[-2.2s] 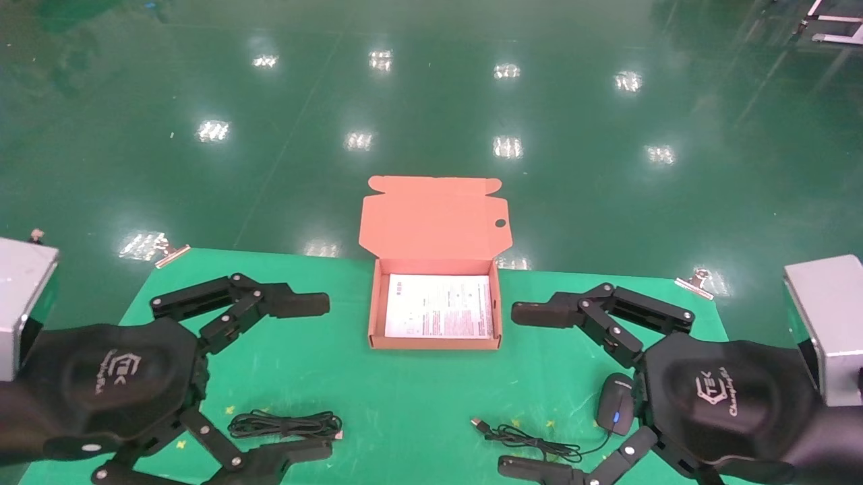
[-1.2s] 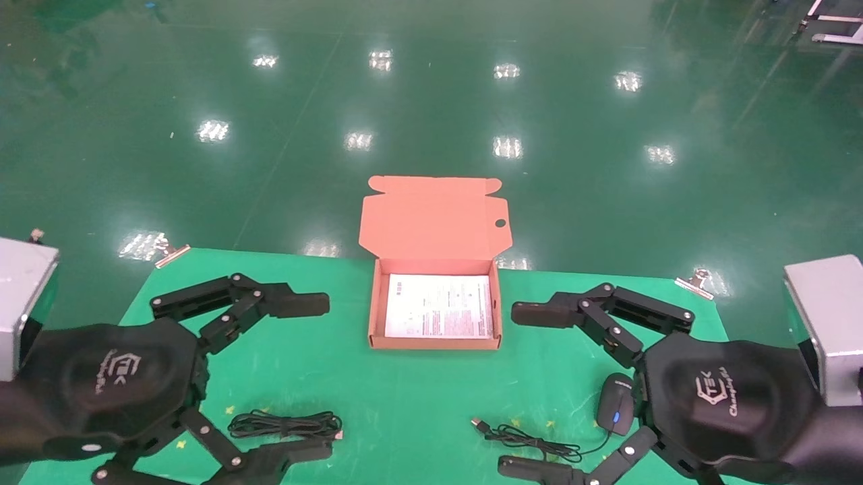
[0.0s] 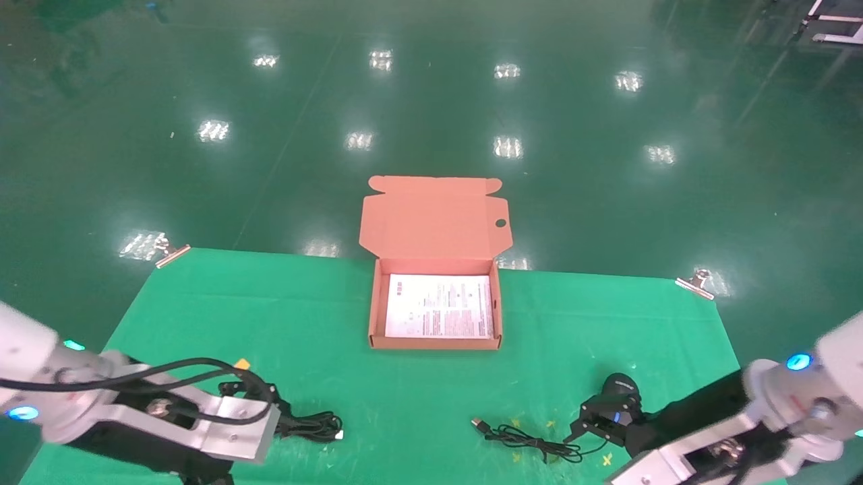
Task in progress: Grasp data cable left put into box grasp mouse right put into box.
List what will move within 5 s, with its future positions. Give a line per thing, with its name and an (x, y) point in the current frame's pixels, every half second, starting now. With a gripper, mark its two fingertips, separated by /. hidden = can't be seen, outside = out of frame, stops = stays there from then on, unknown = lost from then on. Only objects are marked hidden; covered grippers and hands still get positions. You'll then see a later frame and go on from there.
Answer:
coiled black data cable: (285, 426) (285, 426) (285, 426) (285, 426) (285, 426) (286, 427) (285, 430) (279, 352) (269, 220) (293, 138) (261, 152)
black wired mouse: (616, 404) (616, 404) (616, 404) (616, 404) (616, 404) (616, 404) (616, 404) (590, 334) (547, 217) (488, 140) (455, 175)
robot's left gripper: outside/(308, 441) (271, 484)/(284, 422) (288, 464)/(289, 410) (291, 456)/(290, 405) (293, 453)/(292, 408) (295, 444)/(295, 419) (290, 432)/(290, 425) (244, 374)/(244, 371) (251, 249)/(251, 246) (298, 143)/(297, 140) (267, 155)/(267, 151)
robot's right gripper: outside/(560, 457) outside/(581, 427) (580, 480)/(563, 421) (568, 471)/(554, 416) (566, 468)/(554, 419) (562, 458)/(554, 429) (560, 444)/(558, 436) (584, 365)/(584, 362) (562, 207)/(563, 204) (474, 81)/(475, 77) (438, 99)/(438, 96)

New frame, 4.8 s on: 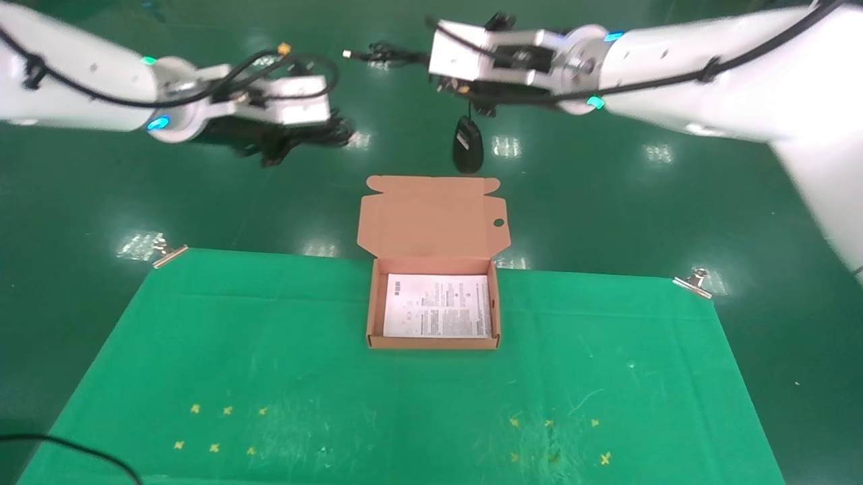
coiled black data cable: (294, 136) (212, 175) (212, 176) (231, 183) (275, 200) (319, 217) (386, 262) (413, 282) (423, 300) stops
black wired mouse: (468, 144) (437, 221) (415, 267) (401, 305) (407, 313) (412, 321) stops
robot's left gripper: (293, 139)/(292, 135) (227, 172)/(227, 168) (216, 175)/(216, 172) (216, 175)/(215, 172) (216, 176)/(215, 173) (260, 190)/(260, 187) (377, 246)/(377, 243) (421, 270)/(421, 267) (413, 243)/(413, 233) (365, 176)/(364, 145) (356, 263)/(344, 220)
robot's right gripper: (447, 73)/(448, 69) (420, 155)/(420, 152) (395, 216)/(395, 213) (406, 267)/(406, 265) (428, 289)/(430, 286) (452, 270)/(456, 257) (541, 230)/(551, 196) (577, 246)/(590, 198) (571, 235)/(585, 186) (550, 204)/(564, 153) (518, 272)/(537, 225)

